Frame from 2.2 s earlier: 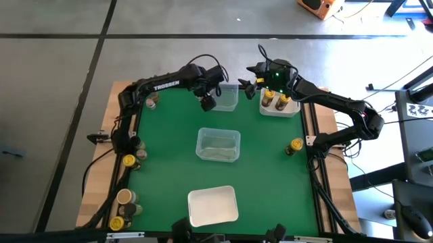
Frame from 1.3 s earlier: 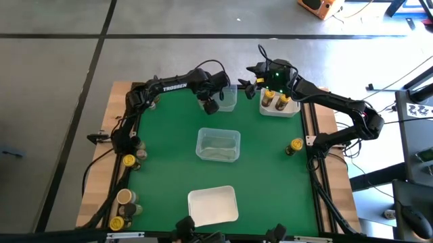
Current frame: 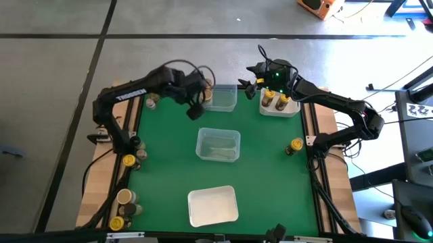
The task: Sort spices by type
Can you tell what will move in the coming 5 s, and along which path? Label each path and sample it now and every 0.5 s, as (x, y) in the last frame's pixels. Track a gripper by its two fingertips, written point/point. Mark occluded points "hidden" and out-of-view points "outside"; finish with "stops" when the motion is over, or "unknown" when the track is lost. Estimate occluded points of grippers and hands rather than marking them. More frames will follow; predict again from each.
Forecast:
small pink spice bottle: (141, 155) (141, 155) (141, 155) (141, 155) (141, 155) (141, 155) (143, 156) (153, 160) hidden hidden hidden
robot's left gripper: (186, 95)/(197, 108) (182, 122)/(189, 139) (160, 134)/(170, 147) (142, 148)/(155, 158) (139, 150)/(153, 158) (135, 150)/(149, 158) (140, 152)/(153, 160) (153, 158)/(165, 166) (153, 160)/(161, 171) (154, 162)/(158, 168) (167, 149)/(171, 156)

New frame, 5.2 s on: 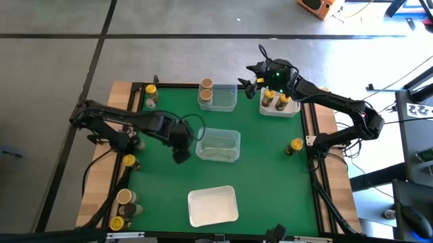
robot's left gripper: (180, 140)/(184, 147) (204, 134)/(207, 141) (208, 135)/(211, 142) (206, 137)/(208, 145) (205, 134)/(209, 146) (187, 112)/(195, 124) (155, 101)/(167, 108) (149, 99)/(162, 103) (148, 100)/(160, 102) (144, 99)/(156, 101) (142, 100)/(154, 101)

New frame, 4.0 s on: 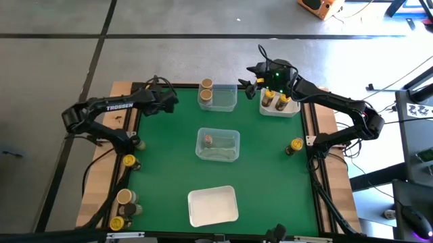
small pink spice bottle: hidden hidden hidden hidden hidden hidden hidden (202, 134) (205, 149) stops
robot's left gripper: (148, 100)/(160, 102) (144, 99)/(156, 101) (142, 100)/(154, 101) (144, 100)/(156, 101) (147, 101)/(154, 102) (159, 102)/(166, 104) (189, 107)/(194, 112) (206, 130)/(208, 138) (207, 145)/(208, 152) stops

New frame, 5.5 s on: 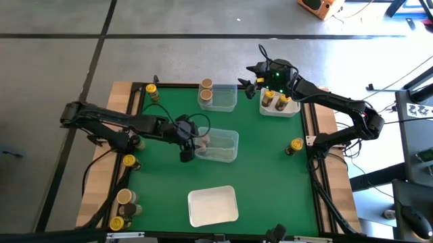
robot's left gripper: (199, 135)/(201, 147) (163, 129)/(168, 140) (147, 123)/(154, 133) (147, 121)/(155, 134) (143, 131)/(148, 145) (133, 134)/(138, 148) (131, 133)/(134, 147) (133, 134)/(136, 146) (136, 133)/(138, 142) (144, 134)/(147, 142) (151, 131)/(154, 139)

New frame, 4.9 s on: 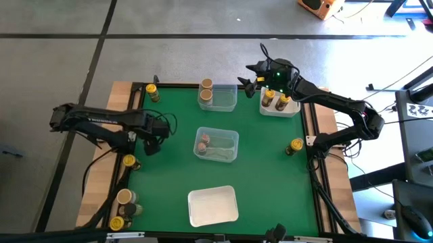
black-lidded spice jar: hidden hidden (196, 118) (205, 119) (214, 120) (221, 120) stops
robot's left gripper: (149, 132)/(152, 140) (172, 124)/(175, 132) (193, 114)/(196, 122) (210, 113)/(212, 121) (215, 114)/(218, 124) (209, 114)/(211, 125) (202, 105)/(206, 116) (195, 104)/(198, 116) stops
robot's right gripper: (238, 77)/(246, 67) (238, 77)/(246, 67) (238, 77)/(246, 67) (238, 77)/(246, 67) (238, 77)/(246, 67) (238, 77)/(246, 67) (237, 75)/(246, 65) (222, 109)/(226, 97) (219, 117)/(222, 106) (217, 121)/(220, 110) (217, 121)/(219, 112)

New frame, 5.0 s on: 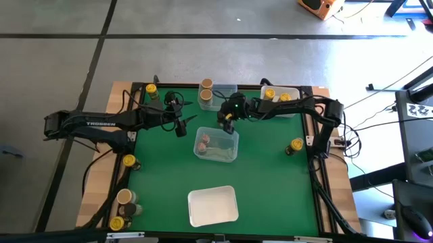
black-lidded spice jar: (221, 119) (233, 112) (248, 107) (242, 125) (235, 162) (228, 192) (227, 193) (225, 194) stops
robot's left gripper: (193, 104)/(197, 115) (193, 104)/(197, 115) (193, 104)/(197, 115) (193, 104)/(196, 116) (193, 106)/(197, 117) (195, 117)/(198, 129) (195, 129)/(197, 140) (195, 132)/(197, 144) (197, 131)/(198, 143) (184, 137)/(184, 149) (150, 149)/(151, 160)
robot's right gripper: (217, 121)/(219, 112) (231, 108)/(234, 100) (244, 105)/(247, 97) (238, 129)/(239, 120) (233, 174)/(230, 164) (227, 197)/(222, 188) (222, 199)/(220, 189) (221, 197)/(219, 184) (228, 162)/(227, 149) (229, 130)/(227, 117) (226, 117)/(225, 104)

